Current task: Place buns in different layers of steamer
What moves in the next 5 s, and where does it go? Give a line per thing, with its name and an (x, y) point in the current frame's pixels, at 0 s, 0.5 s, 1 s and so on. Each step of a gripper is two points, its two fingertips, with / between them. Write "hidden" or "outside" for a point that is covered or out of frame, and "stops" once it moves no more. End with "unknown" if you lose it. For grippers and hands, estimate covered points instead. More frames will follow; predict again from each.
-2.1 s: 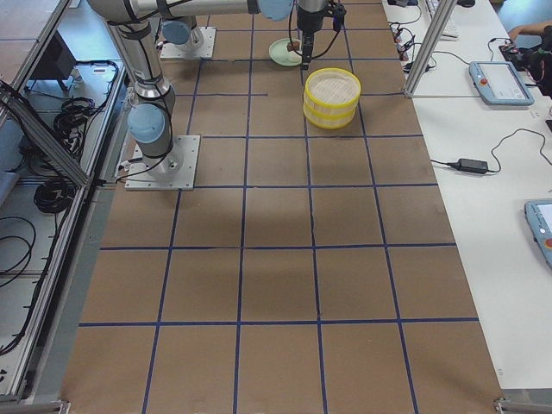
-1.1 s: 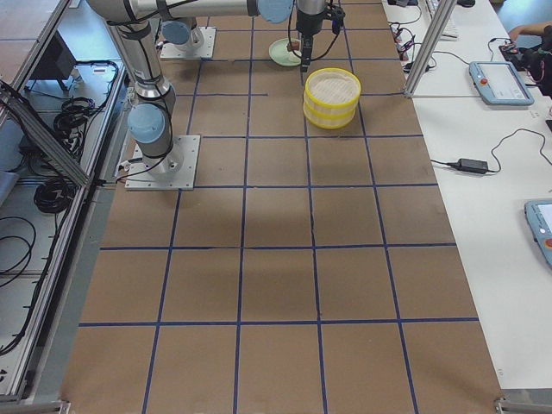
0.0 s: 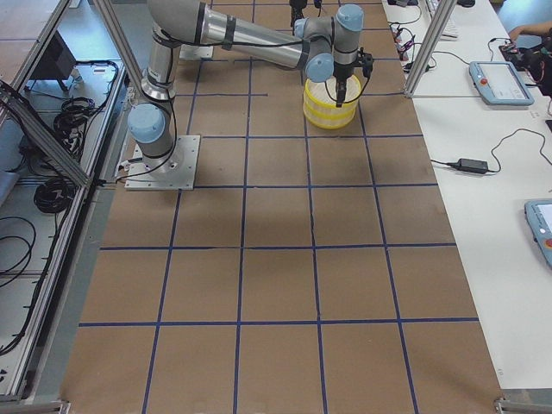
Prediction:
yellow steamer layer with pale liner: (332, 91) (332, 91) (332, 91) (333, 91) (337, 91) (341, 92) (344, 114) (342, 143) (341, 147) stops
white bun: hidden hidden hidden hidden hidden (301, 28) (306, 36) (317, 60) hidden hidden hidden
robot's left gripper: (292, 26)/(294, 36) (290, 34)/(291, 44) (295, 45)/(296, 54) (295, 50)/(296, 56) (300, 46)/(300, 47) (302, 30)/(302, 31) (304, 28)/(304, 28) (316, 55)/(317, 56) (327, 76)/(327, 76) (328, 81)/(329, 82) (328, 75)/(331, 81)
robot's right gripper: (338, 88)/(339, 105) (338, 97)/(337, 113) (336, 104)/(335, 116) (335, 109)/(334, 111) (335, 105)/(335, 106) (339, 100)/(339, 102) (347, 135)/(347, 137) (347, 163)/(348, 165) stops

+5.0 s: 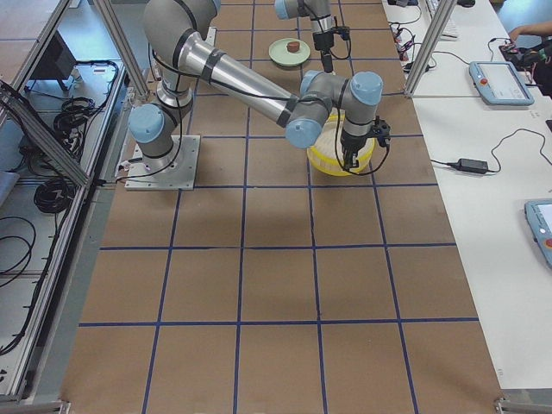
yellow steamer layer with pale liner: (341, 148) (342, 142) (344, 136) (343, 109) (341, 85) (338, 88) stops
robot's left gripper: (328, 75)/(331, 81) (328, 75)/(331, 81) (329, 67)/(329, 75) (312, 43)/(311, 53) (298, 34)/(296, 45) (296, 36)/(295, 47) (296, 41)/(295, 48) (296, 44)/(296, 45) (303, 38)/(303, 39) (308, 32)/(308, 33) (310, 32)/(310, 32)
robot's right gripper: (346, 167)/(347, 169) (346, 167)/(346, 169) (347, 162)/(348, 164) (345, 124)/(345, 126) (336, 99)/(336, 101) (334, 103)/(334, 105) stops

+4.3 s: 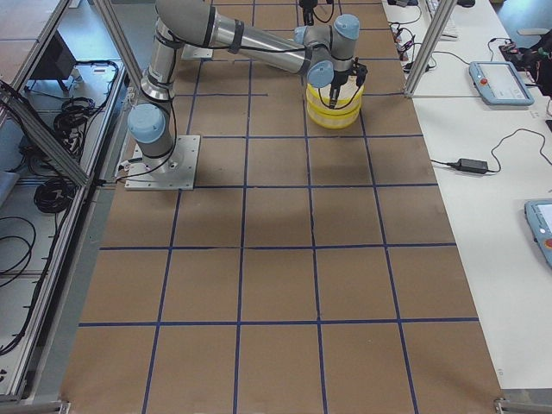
brown bun: hidden hidden hidden hidden hidden (307, 54) (312, 66) (317, 79) (319, 84) stops
robot's left gripper: (307, 34)/(307, 34) (309, 32)/(309, 33) (310, 33)/(310, 33) (309, 33)/(310, 34) (308, 37)/(309, 37) (314, 51)/(314, 51) (325, 65)/(326, 66) (325, 59)/(331, 65) (327, 20)/(328, 28) outside outside
robot's right gripper: (332, 106)/(332, 107) (334, 105)/(334, 106) (334, 106)/(334, 108) (334, 105)/(333, 110) (337, 94)/(334, 110) (309, 60)/(305, 77) (299, 52)/(296, 69) (300, 54)/(298, 71) (304, 54)/(302, 71) (308, 53)/(306, 71) (311, 52)/(309, 70)

